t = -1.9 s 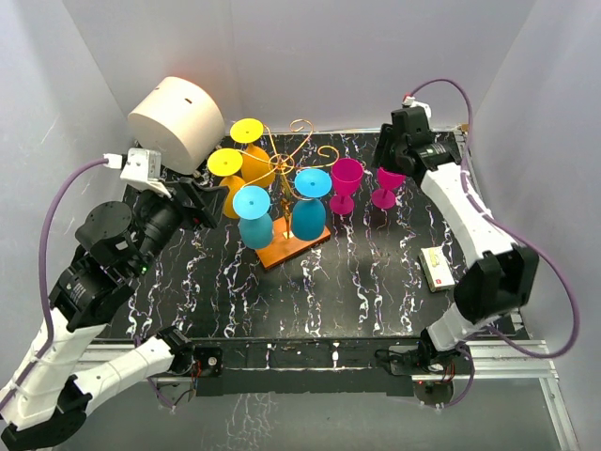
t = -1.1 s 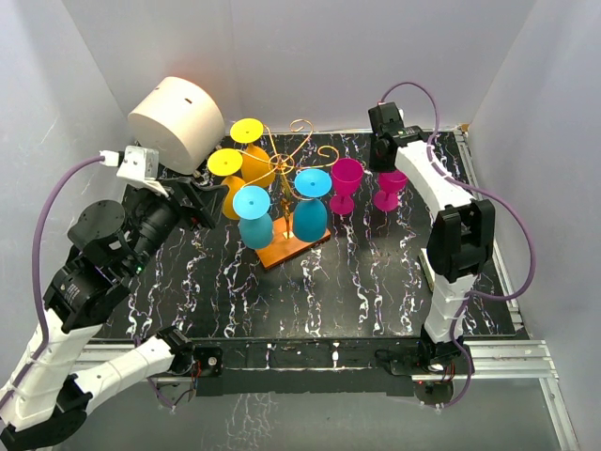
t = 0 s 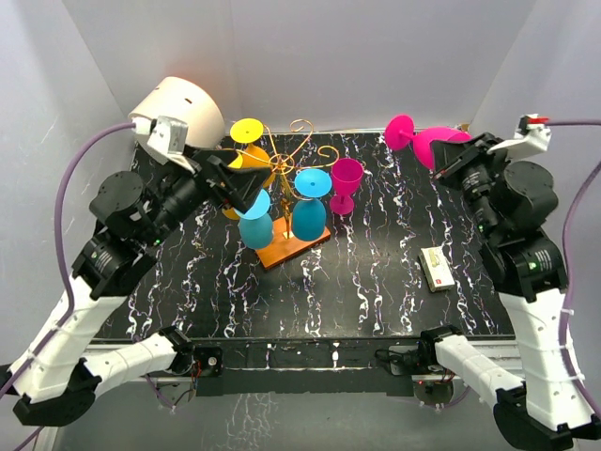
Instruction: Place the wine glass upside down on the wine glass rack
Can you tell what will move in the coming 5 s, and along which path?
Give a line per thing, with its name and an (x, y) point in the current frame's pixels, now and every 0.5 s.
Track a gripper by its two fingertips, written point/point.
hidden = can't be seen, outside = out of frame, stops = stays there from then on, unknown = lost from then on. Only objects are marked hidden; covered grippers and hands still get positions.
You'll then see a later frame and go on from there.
pink wine glass: (431, 143) (394, 115) (375, 110) (359, 120) (352, 120) (348, 122) (349, 123) (347, 140) (345, 163) (344, 175) (354, 178)
robot's left gripper: (239, 152)/(271, 167) (298, 137)/(311, 138) (320, 129)/(328, 121) (327, 115)/(334, 109) (317, 99)/(320, 94) (318, 93)/(319, 91) (321, 92)/(321, 91) (318, 94)/(319, 94) (344, 136)/(345, 138) (351, 159)/(352, 161) (365, 166)/(366, 168)
robot's right gripper: (434, 140)/(436, 141) (409, 116)/(409, 116) (401, 114)/(401, 115) (390, 127)/(390, 127) (382, 138)/(381, 138) (373, 147)/(372, 147) (376, 151)/(375, 150) (386, 160)/(386, 158) (406, 157)/(416, 154) (388, 165)/(399, 157) (382, 159)/(391, 156)

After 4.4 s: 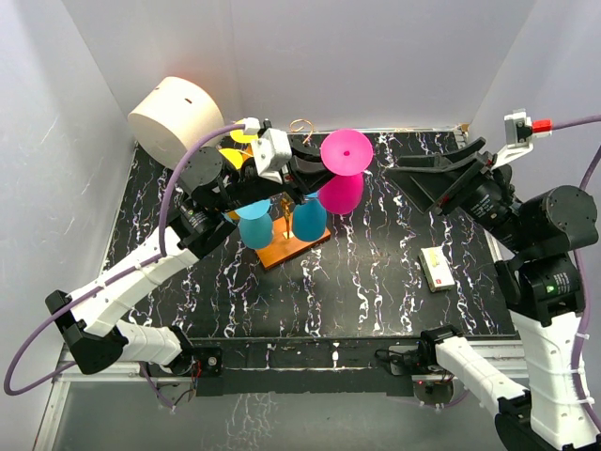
pink wine glass: (343, 175) (353, 178) (360, 177) (367, 172) (374, 167) (370, 170) (364, 174) (362, 164) (361, 155) (359, 151) (333, 143)
robot's left gripper: (351, 159)/(352, 161) (363, 165)/(364, 167) (372, 168)/(372, 170) (372, 168)/(373, 174) (350, 173)/(359, 192) (342, 156)/(348, 153) (343, 156)/(348, 152) (346, 158)/(347, 158) (355, 136)/(355, 135) (357, 131)/(358, 130) (327, 122)/(328, 122)
robot's right gripper: (387, 166)/(398, 157) (382, 159)/(391, 157) (382, 158)/(387, 159) (381, 161)/(382, 162) (388, 153)/(389, 154) (381, 158)/(382, 159) (374, 160)/(375, 161) (370, 156)/(370, 157) (386, 145)/(395, 156) (408, 151)/(421, 163) (406, 157)/(419, 168)

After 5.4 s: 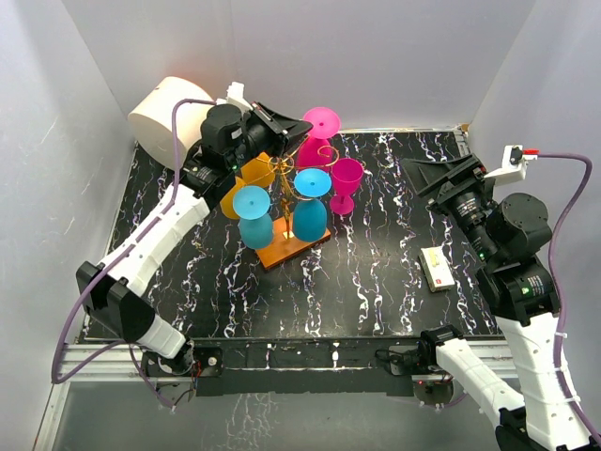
pink wine glass: (316, 144) (308, 153) (310, 160) (314, 165) (319, 169) (320, 161) (313, 162) (324, 172) stops
robot's left gripper: (309, 125)/(309, 124) (302, 136)/(302, 135) (304, 143)/(304, 143) (310, 149)/(311, 148) (319, 154)/(320, 154) (323, 144)/(324, 144) (315, 145)/(315, 144) (303, 146)/(306, 144) (296, 149)/(302, 146) (225, 152)/(246, 153) (190, 186)/(217, 188)
robot's right gripper: (403, 159)/(416, 171) (401, 160)/(414, 172) (398, 161)/(410, 173) (398, 161)/(410, 173) (397, 163)/(408, 175) (398, 163)/(410, 175) (400, 163)/(412, 175) (399, 163)/(412, 176) (394, 166)/(408, 179) (369, 184)/(389, 195) (361, 168)/(380, 174)

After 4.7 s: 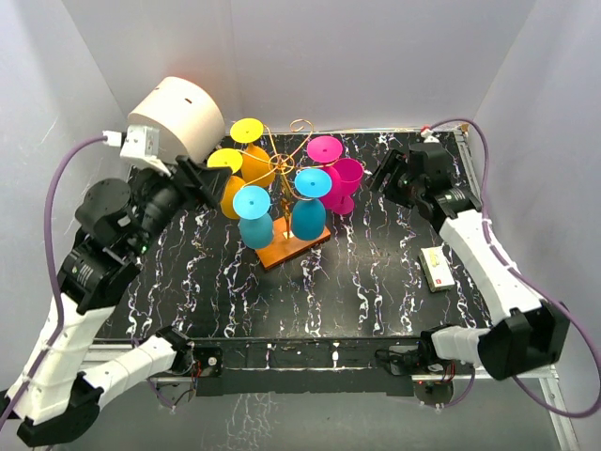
pink wine glass: (345, 184) (346, 185) (359, 180) (381, 167) (405, 157) (403, 152) (397, 148) (388, 145) (376, 140) (369, 134) (356, 134)
robot's left gripper: (208, 165)/(230, 166) (186, 187)/(213, 189) (182, 186)/(211, 189) (199, 172)/(234, 191) (260, 157)/(279, 186) (331, 158)/(344, 164) (348, 150)/(357, 143) (357, 131)/(357, 121) (359, 115)/(358, 112) (358, 109)/(358, 108) (331, 98)/(331, 97)
robot's right gripper: (368, 182)/(388, 191) (359, 171)/(376, 176) (371, 177)/(373, 177) (405, 161)/(408, 162) (432, 163)/(435, 164) (432, 160)/(434, 161) (427, 157)/(428, 157) (419, 153)/(420, 153) (403, 155)/(404, 155) (398, 158)/(402, 158) (391, 181)/(410, 178)

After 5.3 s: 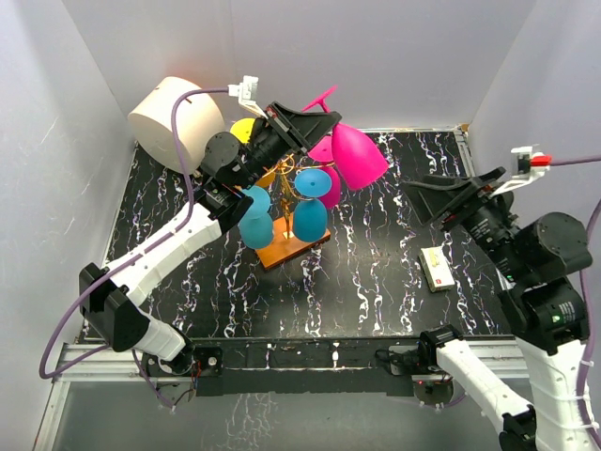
pink wine glass: (348, 141) (348, 164) (347, 175) (352, 178) (375, 161) (380, 167) (378, 171) (384, 159) (375, 122) (330, 96) (292, 103)
robot's left gripper: (338, 115)/(339, 114) (350, 140)/(350, 142) (354, 157)/(355, 159) (360, 164)/(360, 166) (357, 162)/(361, 178) (357, 156)/(357, 154) (361, 152)/(362, 150) (365, 141)/(365, 140) (358, 97)/(358, 97) (318, 73)/(318, 72) (280, 76)/(280, 75)
robot's right gripper: (401, 180)/(422, 175) (391, 129)/(403, 137) (366, 139)/(372, 148) (366, 145)/(367, 146) (391, 141)/(392, 142) (394, 148)/(395, 150) (389, 155)/(390, 156) (390, 150)/(396, 157) (416, 147)/(429, 159) (427, 145)/(439, 157) (420, 145)/(433, 158)

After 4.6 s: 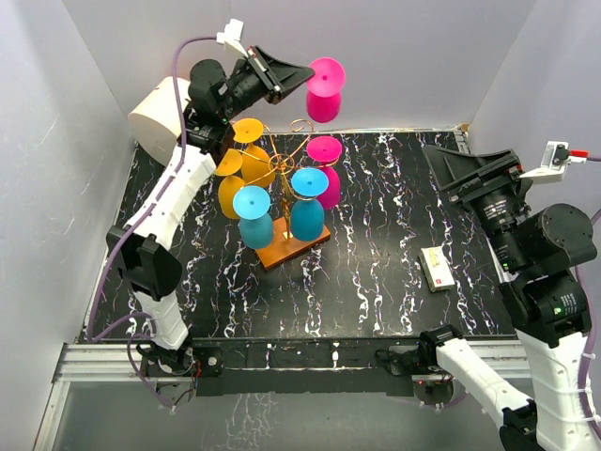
pink wine glass: (324, 93) (288, 104) (281, 123) (281, 134) (287, 138) (293, 140) (295, 136) (297, 133) (294, 134) (288, 137) (289, 142)
robot's left gripper: (311, 70)/(312, 70) (280, 82)/(280, 82) (273, 97)/(273, 96) (274, 114)/(274, 113) (275, 116)/(275, 116) (291, 119)/(291, 119) (297, 112)/(297, 111) (295, 110)/(295, 109) (290, 112)/(291, 112) (283, 114)/(284, 113) (277, 118)/(279, 116)
robot's right gripper: (426, 145)/(438, 157) (419, 145)/(432, 158) (415, 148)/(429, 161) stops

